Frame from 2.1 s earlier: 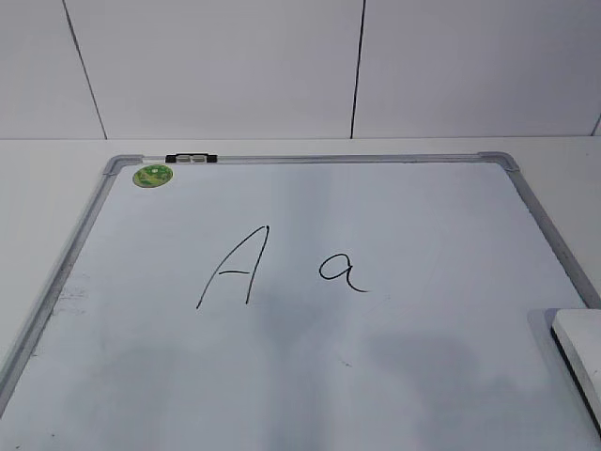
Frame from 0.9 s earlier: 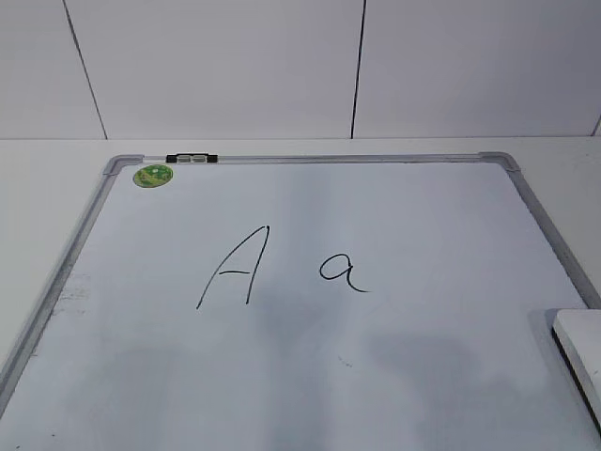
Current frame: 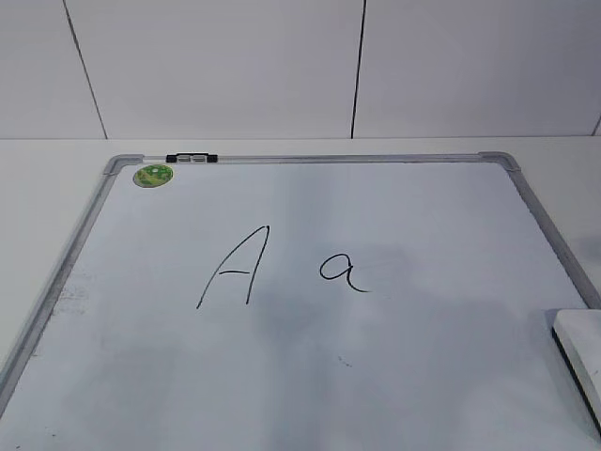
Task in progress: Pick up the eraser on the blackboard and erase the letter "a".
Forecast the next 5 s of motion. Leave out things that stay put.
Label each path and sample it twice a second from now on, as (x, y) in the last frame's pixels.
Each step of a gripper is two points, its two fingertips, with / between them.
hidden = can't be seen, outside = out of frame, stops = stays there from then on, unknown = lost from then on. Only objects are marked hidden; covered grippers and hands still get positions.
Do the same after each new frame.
robot's right gripper: outside outside outside outside outside outside outside outside (592, 387)/outside (580, 385)/outside (583, 383)/outside

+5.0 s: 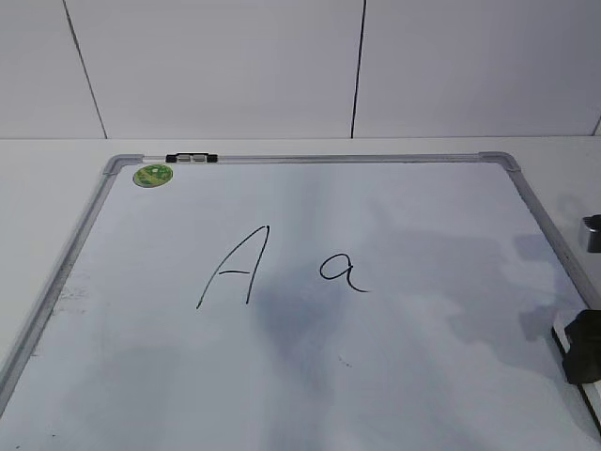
white eraser with black felt: (595, 365) (595, 365) (598, 332) (599, 295) (599, 292) (599, 288) stops
robot's left gripper: outside outside outside outside outside outside outside outside outside (64, 153)/(95, 156) (96, 196)/(132, 199)
robot's right gripper: (583, 383)/outside (583, 383)/outside (589, 345)/outside outside outside stops

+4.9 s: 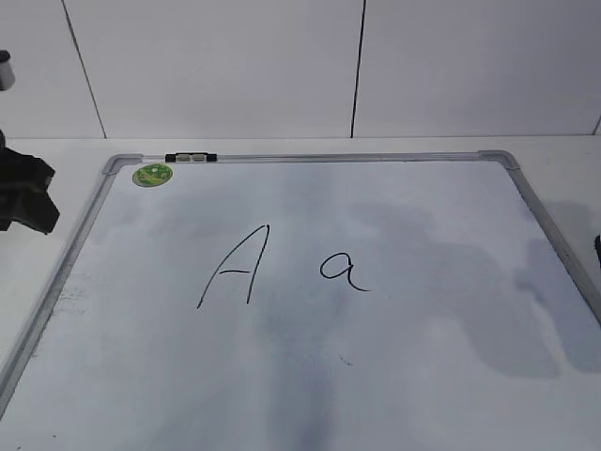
white eraser with black felt: (599, 288) (599, 288) (599, 288) (599, 288) (599, 288) (599, 288) (599, 288) (599, 287) (599, 281) (574, 263) (502, 249)
robot's left gripper: (92, 187)/(129, 191) (78, 231)/(114, 232) (84, 244)/(114, 244) (91, 253)/(114, 254) (94, 251)/(115, 252) (97, 262)/(118, 262) (100, 267)/(121, 267) (110, 267)/(114, 267) stops
robot's right gripper: outside outside outside outside outside outside outside outside outside (570, 262)/outside (434, 251)/(474, 240)

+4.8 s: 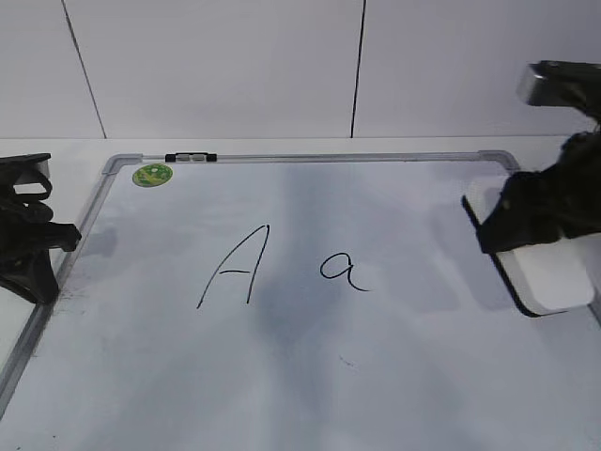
white eraser with black felt: (529, 247) (462, 252) (396, 256) (378, 260) (377, 260) (355, 269) (359, 267) (379, 258) (372, 264) (333, 287) (358, 272)
robot's right gripper: (487, 243)/(532, 235) (382, 264)/(418, 248) (348, 253)/(380, 237) (346, 262)/(378, 245) (345, 261)/(377, 244) (333, 267)/(364, 249) (295, 293)/(326, 267) (353, 258)/(384, 240) (338, 266)/(369, 246) (286, 301)/(318, 273) (332, 273)/(364, 251)

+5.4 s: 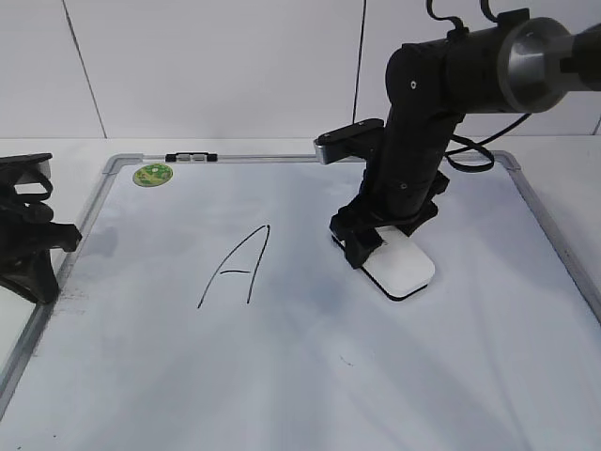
white eraser with black felt: (385, 257) (408, 240) (470, 229) (527, 244) (551, 255) (556, 256) (555, 255) (554, 252) (553, 250) (548, 254) (547, 254)
robot's right gripper: (358, 260)/(389, 241) (375, 246)/(408, 227) (432, 218)/(469, 205) (504, 243)/(547, 237) (523, 256)/(569, 254) (521, 252)/(566, 249) (521, 251)/(566, 249) (519, 248)/(564, 245) (517, 246)/(564, 243) (513, 243)/(567, 240) (527, 196)/(582, 193)

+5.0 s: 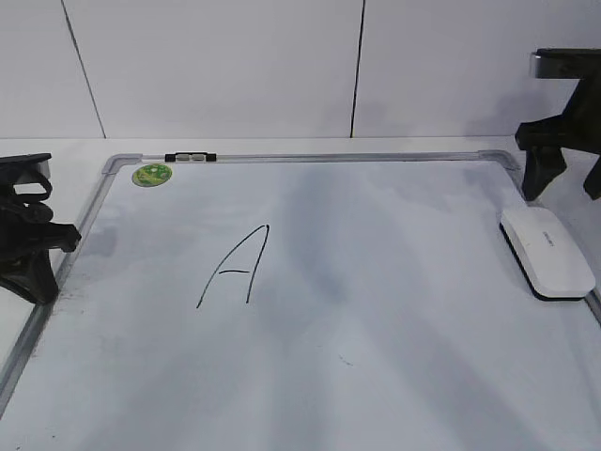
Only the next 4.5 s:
robot's left gripper: (107, 268)/(111, 268) (104, 268)/(111, 268) (93, 222)/(120, 223) (71, 182)/(100, 184) (39, 111)/(74, 112) outside outside outside outside outside
robot's right gripper: (529, 196)/(584, 193) (533, 203)/(589, 201) (530, 203)/(585, 202) (534, 205)/(590, 205) (579, 199)/outside outside outside outside outside outside

